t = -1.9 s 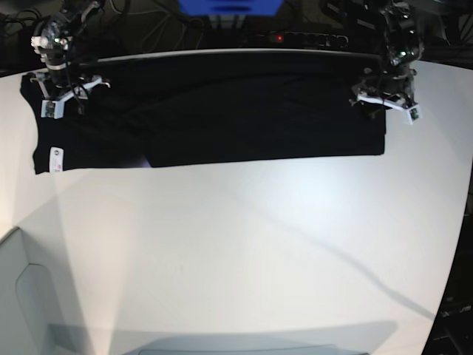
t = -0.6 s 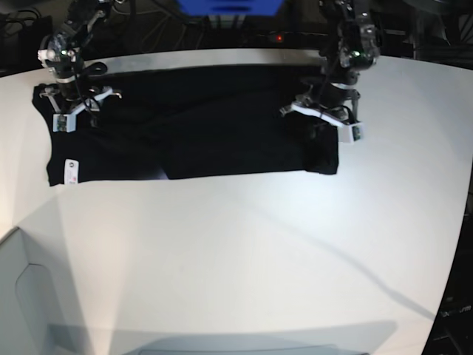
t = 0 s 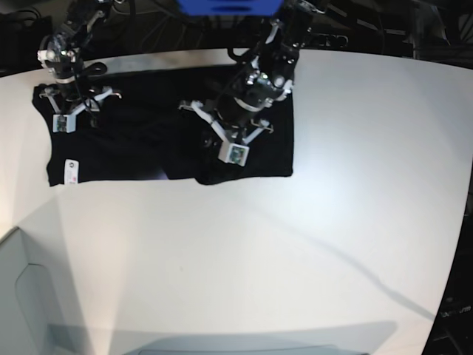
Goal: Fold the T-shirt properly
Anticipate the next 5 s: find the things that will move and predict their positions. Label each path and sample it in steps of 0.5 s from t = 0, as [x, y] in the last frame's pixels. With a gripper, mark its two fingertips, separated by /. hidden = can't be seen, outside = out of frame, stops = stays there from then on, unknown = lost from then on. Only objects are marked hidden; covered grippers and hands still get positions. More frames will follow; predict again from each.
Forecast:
black T-shirt with sun print: [172, 124] [169, 125] [165, 125] [164, 125] [164, 125] [164, 125] [164, 125] [164, 125] [171, 125] [177, 126] [191, 128]
robot's left gripper: [208, 146]/[205, 146] [181, 148]/[179, 148] [186, 148]/[168, 143] [216, 135]/[194, 127] [297, 146]/[273, 144] [338, 153]/[318, 157] [337, 152]/[317, 157] [336, 148]/[317, 152] [337, 147]/[318, 152] [337, 132]/[319, 138] [312, 146]/[295, 151]
robot's right gripper: [101, 125]/[85, 125] [101, 126]/[85, 125] [100, 125]/[85, 125] [99, 128]/[83, 128] [55, 152]/[39, 148] [57, 138]/[39, 135] [72, 142]/[49, 140] [69, 139]/[47, 136] [82, 141]/[65, 141] [77, 142]/[74, 142] [128, 157]/[124, 158]

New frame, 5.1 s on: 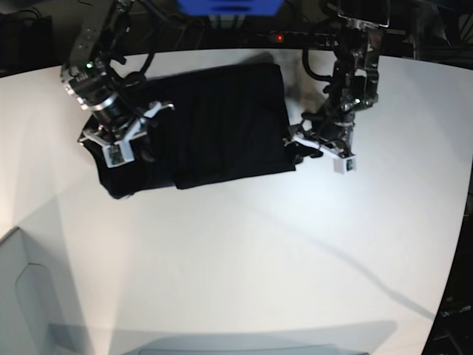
black T-shirt with sun print: [196, 128] [233, 130] [240, 129] [245, 128] [257, 127] [262, 126] stops
robot's left gripper: [309, 147]/[291, 152] [308, 148]/[290, 153] [315, 138]/[297, 141] [322, 129]/[322, 129] [321, 132]/[321, 132] [344, 133]/[344, 133] [369, 123]/[369, 123] [399, 124]/[399, 124] stops
robot's right gripper: [152, 158]/[149, 160] [252, 145]/[249, 148] [280, 139]/[277, 142] [280, 143]/[278, 146] [305, 135]/[303, 139] [317, 118]/[310, 133] [300, 138]/[283, 162] [287, 118]/[270, 143] [305, 96]/[291, 123] [288, 103]/[275, 128] [286, 118]/[270, 143]

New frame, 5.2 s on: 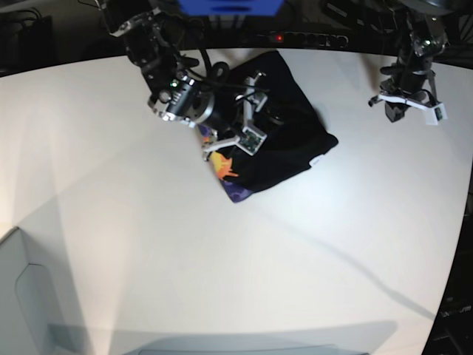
black T-shirt with sun print: [262, 126] [266, 125] [267, 125] [267, 124] [262, 127] [251, 134] [229, 159] [225, 163] stops
robot's left gripper: [394, 121]/[394, 121] [394, 121]/[394, 121] [424, 114]/[424, 115] [411, 100]/[411, 100] [373, 94]/[372, 94] [315, 117]/[315, 117] [300, 156]/[300, 156] [358, 125]/[358, 125] [350, 107]/[350, 107] [294, 107]/[286, 109] [275, 104]/[267, 106]
robot's right gripper: [279, 120]/[263, 144] [309, 64]/[302, 92] [284, 79]/[275, 107] [223, 106]/[205, 129] [199, 117]/[180, 136] [194, 139]/[175, 158] [152, 170]/[129, 184] [221, 122]/[200, 142] [235, 111]/[217, 131] [161, 165]/[138, 180] [155, 171]/[131, 187]

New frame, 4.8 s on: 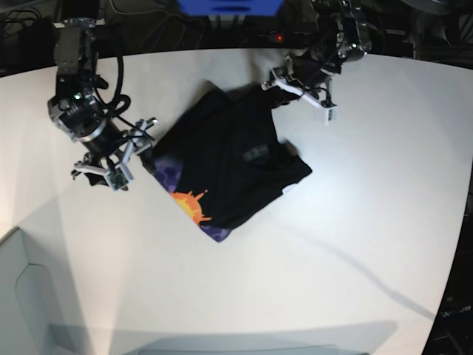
robot's left gripper: [277, 104]/[269, 106] [269, 102]/[260, 104] [270, 102]/[253, 105] [254, 102]/[252, 102] [234, 108]/[231, 107] [197, 97]/[196, 95] [212, 94]/[210, 93] [244, 102]/[224, 91] [294, 134]/[263, 130] [285, 143]/[261, 143] [272, 145]/[271, 146]

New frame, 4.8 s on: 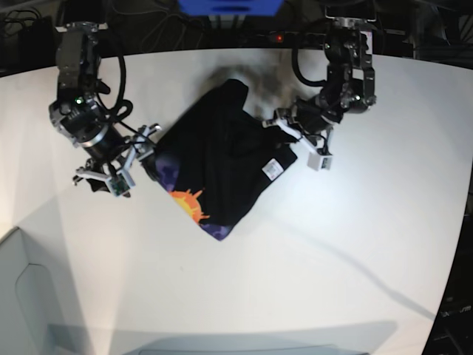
black T-shirt with sun print: [220, 159] [223, 157] [224, 157] [218, 159] [189, 166] [186, 159] [188, 151] [207, 149] [218, 150] [225, 152] [225, 152]
robot's left gripper: [278, 145]/[269, 145] [296, 158]/[294, 158] [295, 152]/[293, 153] [304, 152]/[289, 156] [326, 145]/[312, 150] [330, 138]/[316, 143] [330, 134]/[316, 139] [292, 113]/[278, 117] [332, 114]/[317, 117] [325, 146]/[310, 152] [312, 137]/[296, 145]
robot's right gripper: [157, 177]/[134, 193] [158, 174]/[134, 188] [179, 172]/[156, 188] [169, 179]/[153, 189] [131, 196]/[113, 203] [130, 181]/[112, 187] [133, 144]/[113, 155] [139, 129]/[120, 138] [165, 120]/[145, 130] [153, 127]/[133, 136] [153, 126]/[133, 135]

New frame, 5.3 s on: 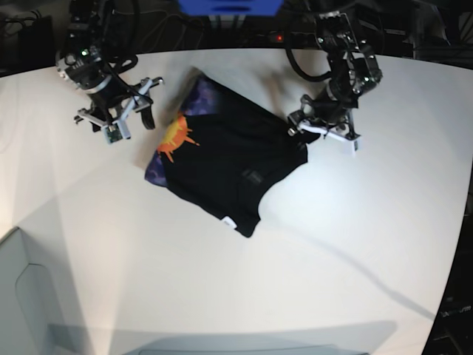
black T-shirt with sun print: [225, 152] [225, 152] [227, 150] [228, 148] [229, 146] [221, 145] [214, 143] [209, 141] [209, 137] stops
robot's left gripper: [308, 139]/[293, 147] [295, 145]/[294, 145] [297, 130]/[296, 131] [303, 121]/[282, 131] [310, 110]/[286, 119] [279, 131]/[258, 139] [276, 173]/[255, 184] [345, 167]/[321, 175] [443, 109]/[428, 129] [442, 102]/[432, 115] [328, 146]/[302, 153]
robot's right gripper: [153, 127]/[133, 136] [153, 127]/[133, 136] [154, 126]/[134, 135] [154, 129]/[134, 138] [157, 186]/[134, 196] [170, 193]/[151, 203] [159, 141]/[140, 153] [142, 140]/[120, 150] [157, 116]/[138, 125] [147, 119]/[126, 126] [166, 122]/[145, 131]

